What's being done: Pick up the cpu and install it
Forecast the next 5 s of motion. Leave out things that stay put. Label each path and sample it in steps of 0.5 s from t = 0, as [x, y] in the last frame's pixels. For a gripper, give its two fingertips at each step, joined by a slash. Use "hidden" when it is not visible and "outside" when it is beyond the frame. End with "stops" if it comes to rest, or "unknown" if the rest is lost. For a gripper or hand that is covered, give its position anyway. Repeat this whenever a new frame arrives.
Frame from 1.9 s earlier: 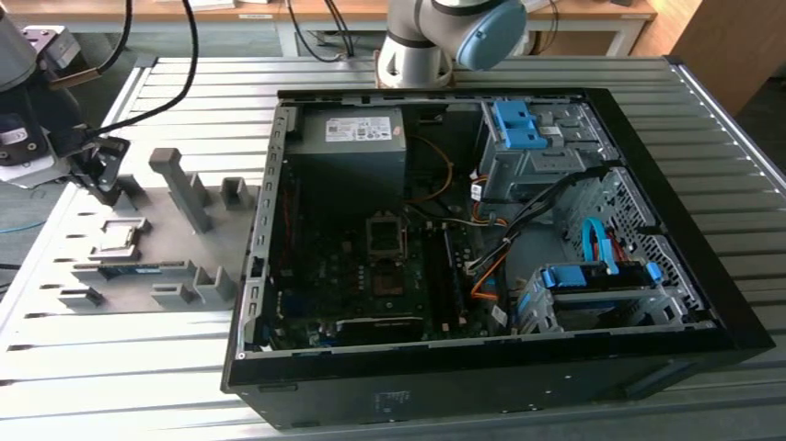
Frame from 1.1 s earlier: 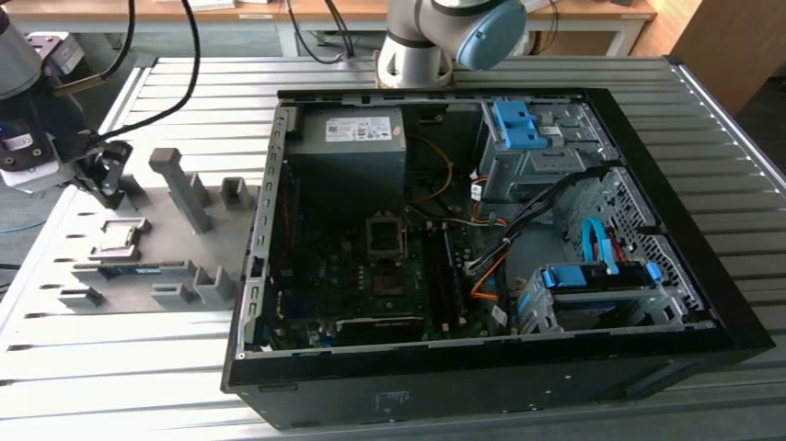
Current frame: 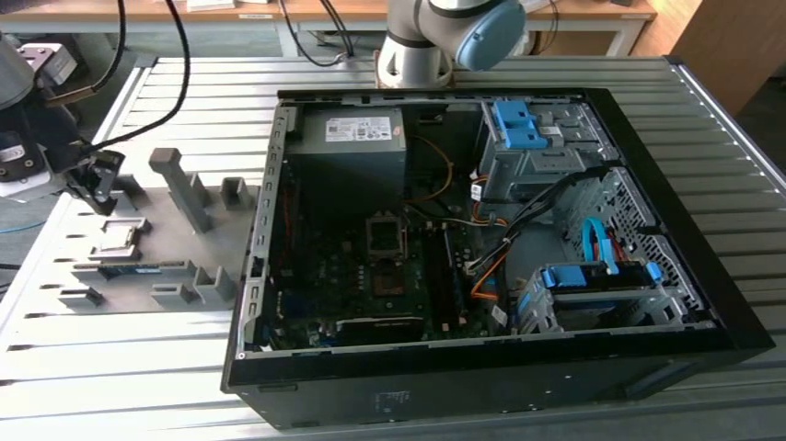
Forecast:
gripper: [110, 211]/[110, 211] [113, 216]/[113, 216] [116, 220]/[116, 220] [118, 222]/[118, 222] [118, 222]/[118, 222] [118, 222]/[118, 222] [119, 222]/[118, 222] [127, 223]/[109, 223] [128, 222]/[108, 222] [128, 222]/[108, 222] [135, 221]/[99, 221]

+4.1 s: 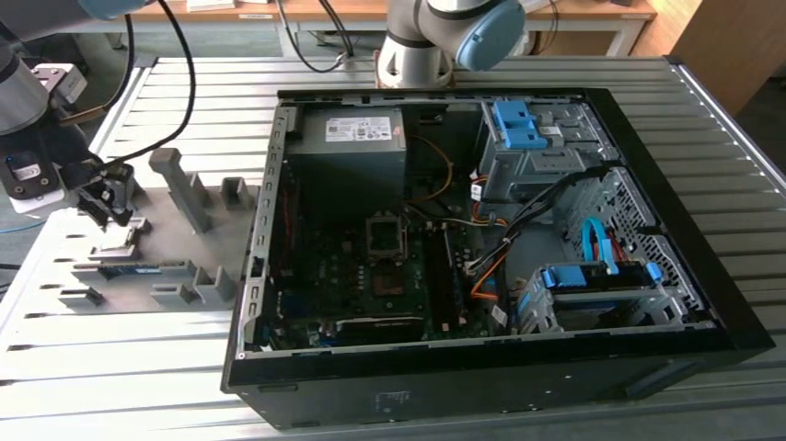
gripper: [128, 222]/[108, 222] [130, 222]/[106, 222] [136, 221]/[98, 221] [138, 221]/[95, 221] [139, 225]/[97, 226] [141, 227]/[98, 229] [143, 231]/[101, 233] [146, 234]/[104, 237] stops

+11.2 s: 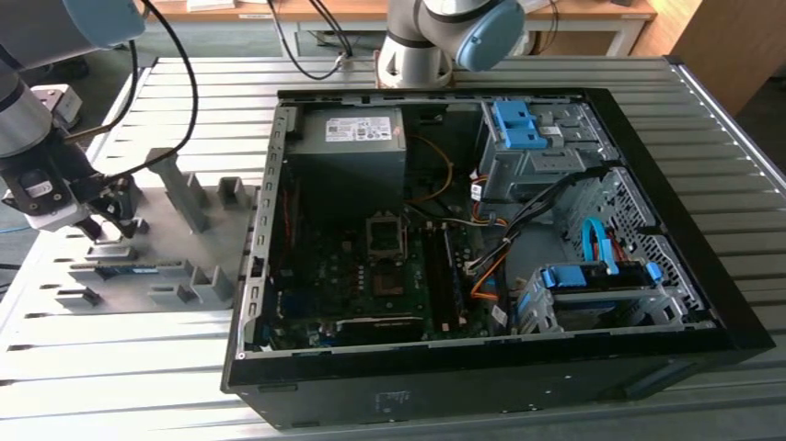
square silver CPU chip: [109, 230] [104, 224] [99, 218] [92, 211] [81, 199] [70, 187] [57, 173] [43, 159] [32, 147] [26, 141] [26, 141]
gripper: [132, 234]/[103, 237] [131, 233]/[102, 235] [124, 225]/[94, 228] [115, 215]/[84, 217] [105, 203]/[73, 206] [95, 191]/[62, 194] [84, 178]/[49, 181] [72, 164]/[36, 167] [61, 152]/[23, 154] [57, 147]/[19, 149] [56, 146]/[18, 149]

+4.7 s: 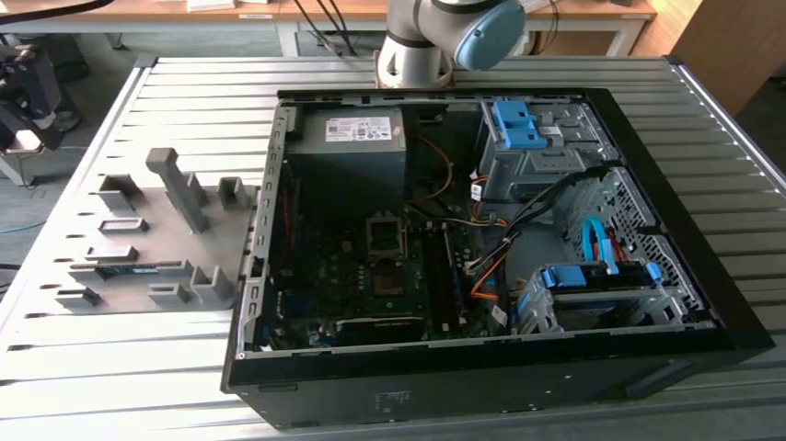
square silver CPU chip: [26, 141] [26, 141] [30, 140] [37, 140] [48, 140] [61, 139] [75, 138] [93, 138] [110, 138] [128, 137] [147, 137]
gripper: [56, 147]/[19, 149] [56, 146]/[18, 149] [58, 146]/[21, 149] [68, 146]/[30, 149] [77, 146]/[40, 148] [90, 145]/[52, 148] [103, 145]/[66, 148] [117, 144]/[79, 147] [135, 144]/[97, 146] [155, 143]/[118, 146] [173, 143]/[136, 145]

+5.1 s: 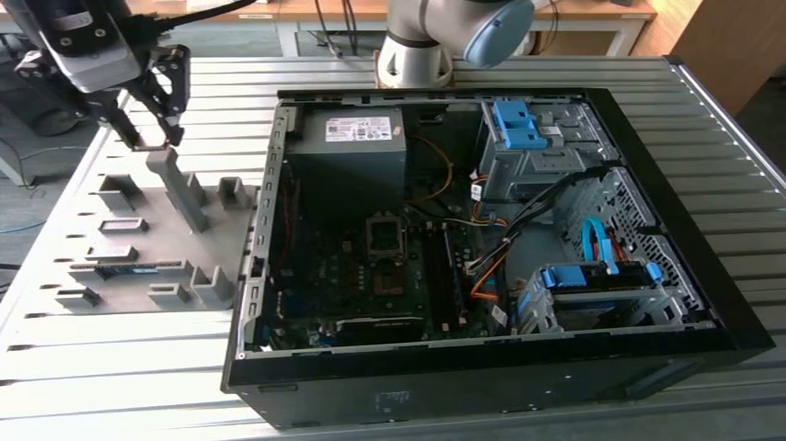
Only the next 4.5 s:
square silver CPU chip: [151, 137] [170, 137] [189, 137] [208, 137] [225, 137] [243, 137] [259, 137] [276, 137] [292, 136] [310, 136]
gripper: [177, 143]/[140, 145] [195, 142]/[159, 145] [214, 142]/[178, 144] [232, 142]/[196, 144] [249, 141]/[213, 144] [266, 141]/[230, 143] [283, 141]/[247, 143] [298, 140]/[263, 143] [312, 140]/[277, 142] [329, 140]/[294, 142]

